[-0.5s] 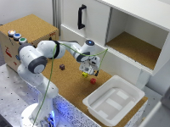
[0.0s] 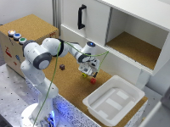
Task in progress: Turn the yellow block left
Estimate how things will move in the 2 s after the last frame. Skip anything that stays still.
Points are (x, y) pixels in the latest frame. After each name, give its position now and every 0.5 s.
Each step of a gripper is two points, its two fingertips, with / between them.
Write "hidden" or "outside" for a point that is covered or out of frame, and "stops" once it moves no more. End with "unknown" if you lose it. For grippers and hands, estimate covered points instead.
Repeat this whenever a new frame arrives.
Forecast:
gripper: (92, 72)/(83, 69) (89, 73)/(81, 68) (87, 72)/(82, 69) (86, 71)/(83, 70) (86, 70)/(83, 69)

